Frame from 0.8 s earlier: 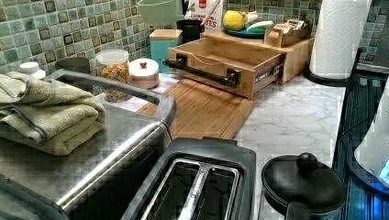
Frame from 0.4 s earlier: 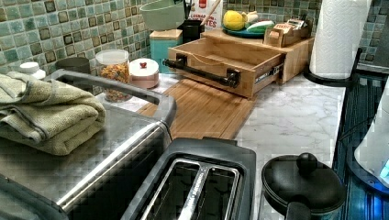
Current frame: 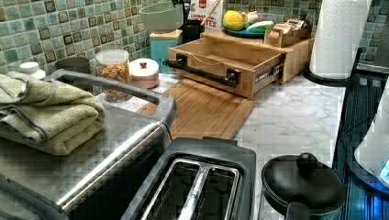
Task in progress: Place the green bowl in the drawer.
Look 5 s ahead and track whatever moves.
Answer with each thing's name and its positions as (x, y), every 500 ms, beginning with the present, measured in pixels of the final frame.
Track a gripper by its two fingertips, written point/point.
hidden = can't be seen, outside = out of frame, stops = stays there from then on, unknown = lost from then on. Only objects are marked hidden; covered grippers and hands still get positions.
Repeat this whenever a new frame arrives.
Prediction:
green bowl: (162, 18) (179, 22) (197, 27) (213, 27) (216, 24) (213, 27) (216, 38) (225, 53) (230, 62) stops
black robot gripper: (181, 18)/(185, 20) (197, 24)/(200, 26) (212, 30)/(216, 31) (226, 30)/(229, 31) (228, 29)/(231, 30) (224, 33)/(227, 35) (226, 46)/(229, 47) (235, 58)/(239, 60) (240, 66)/(244, 67) (239, 66)/(245, 67) (235, 65)/(249, 68)

